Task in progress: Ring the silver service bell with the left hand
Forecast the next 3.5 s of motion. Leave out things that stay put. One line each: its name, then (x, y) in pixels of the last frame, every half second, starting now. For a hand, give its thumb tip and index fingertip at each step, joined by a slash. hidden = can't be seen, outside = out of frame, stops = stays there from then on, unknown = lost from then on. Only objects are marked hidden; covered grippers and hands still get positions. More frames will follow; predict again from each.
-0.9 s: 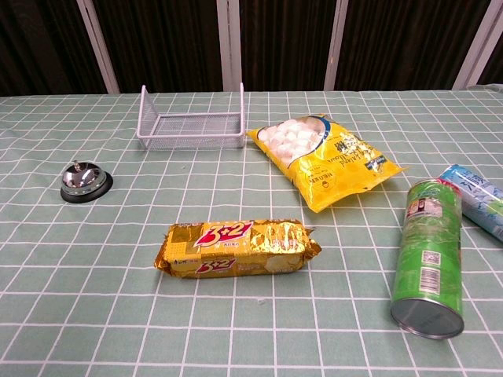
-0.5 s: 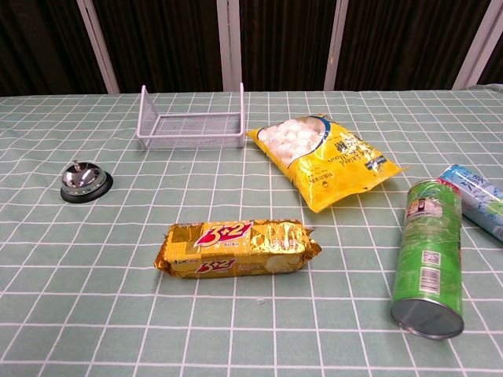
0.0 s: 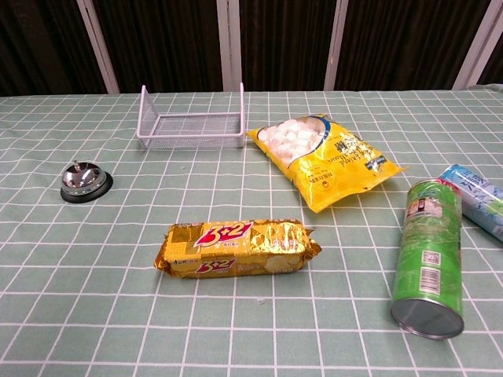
left robot hand: outside outside (8, 185)/(43, 129) (49, 190)/(89, 145) (41, 210)/(80, 161) (44, 207)/(81, 162) (53, 174)/(87, 111) outside

